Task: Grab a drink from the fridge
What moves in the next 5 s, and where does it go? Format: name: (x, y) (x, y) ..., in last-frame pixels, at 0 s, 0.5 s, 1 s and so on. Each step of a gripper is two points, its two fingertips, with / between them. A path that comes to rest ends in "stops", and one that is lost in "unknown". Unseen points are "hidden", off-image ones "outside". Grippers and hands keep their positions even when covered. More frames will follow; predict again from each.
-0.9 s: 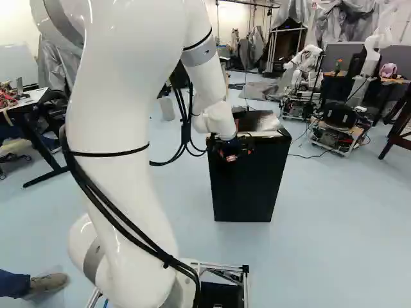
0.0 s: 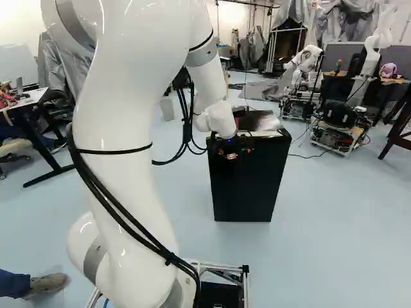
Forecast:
black robot gripper: (223, 150)/(247, 148) (222, 153)/(245, 151) (218, 144)/(241, 145) (214, 135)/(237, 139) (215, 128)/(239, 130) (218, 122)/(243, 122) (222, 120)/(245, 120) (223, 121)/(244, 121) (225, 121)/(238, 121) (225, 118)/(237, 118) (224, 116)/(237, 116)

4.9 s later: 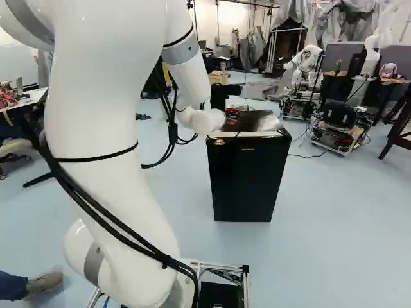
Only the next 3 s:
red soda can: (231, 117) (228, 118) (220, 122) (209, 130) (197, 140) (191, 146) (189, 149)
black robot gripper: (225, 116)/(237, 116) (222, 116)/(234, 116) (213, 121)/(226, 121) (202, 129)/(215, 129) (190, 139)/(204, 139) (184, 145)/(199, 146) (182, 148)/(197, 148)

